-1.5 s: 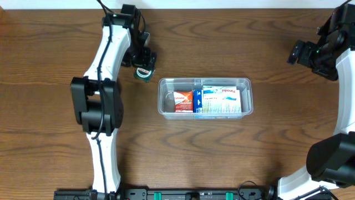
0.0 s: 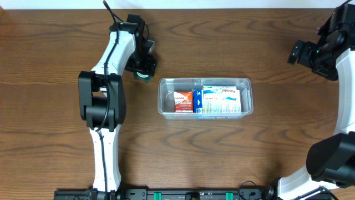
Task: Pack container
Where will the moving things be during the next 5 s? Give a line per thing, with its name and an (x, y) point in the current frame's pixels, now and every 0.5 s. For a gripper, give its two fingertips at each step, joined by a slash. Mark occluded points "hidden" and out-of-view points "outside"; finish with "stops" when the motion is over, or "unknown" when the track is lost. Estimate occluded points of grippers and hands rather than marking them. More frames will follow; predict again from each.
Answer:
green Zam-Buk box: (144, 73) (144, 74) (143, 74) (143, 75) (156, 79) (168, 83) (183, 101) (186, 103) stops
robot's left gripper: (136, 68)/(154, 74) (138, 68)/(155, 73) (139, 71)/(154, 76) (137, 73)/(151, 76) (130, 63)/(148, 64) (163, 83)/(181, 86) (179, 103)/(195, 105) (180, 106)/(196, 107) (180, 108)/(196, 108) (179, 106)/(199, 107) (179, 103)/(200, 106)

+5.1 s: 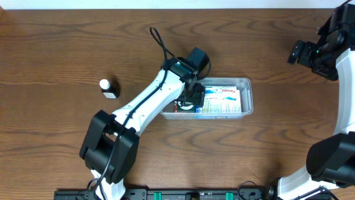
robot's left gripper: (180, 100)/(201, 104) (149, 80)/(176, 82) (103, 80)/(129, 71) (98, 88)/(114, 69) (100, 92)/(111, 66) (105, 96)/(115, 72) (105, 97)/(113, 75) (105, 98)/(113, 77) (107, 92)/(111, 83) (107, 89)/(111, 83) (106, 88)/(112, 84)

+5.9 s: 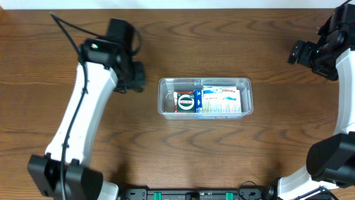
robot's left gripper: (132, 83)/(140, 83) (159, 91)/(167, 92) (168, 96)/(175, 97) (168, 98)/(175, 99) (170, 98)/(177, 99) (164, 100)/(181, 103) (164, 96)/(182, 99) (140, 81)/(169, 83) (76, 122)/(120, 127) (63, 161)/(103, 168) (115, 130)/(145, 126)

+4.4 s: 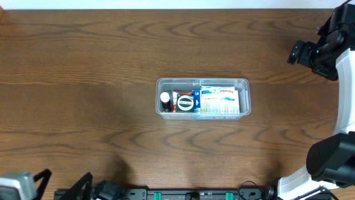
robot's left gripper: (54, 172)/(95, 181) (110, 124)/(141, 121) (118, 123)/(147, 118) (95, 125)/(124, 116) (88, 112)/(112, 105) (86, 117)/(108, 108) (85, 120)/(108, 110) stops
robot's right gripper: (290, 59)/(318, 71) (290, 59)/(318, 71) (290, 59)/(318, 71) (290, 59)/(318, 71) (290, 59)/(318, 71) (290, 59)/(318, 71) (290, 59)/(318, 71) (290, 59)/(318, 71) (290, 59)/(318, 71) (270, 52)/(304, 58) (256, 77)/(292, 73)

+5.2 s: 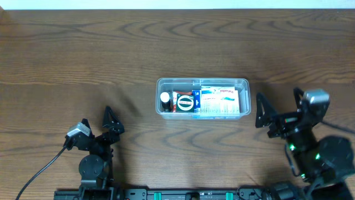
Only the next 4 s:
robot's right gripper: (259, 93)/(293, 88) (256, 108)/(284, 105) (254, 112)/(281, 112) stops

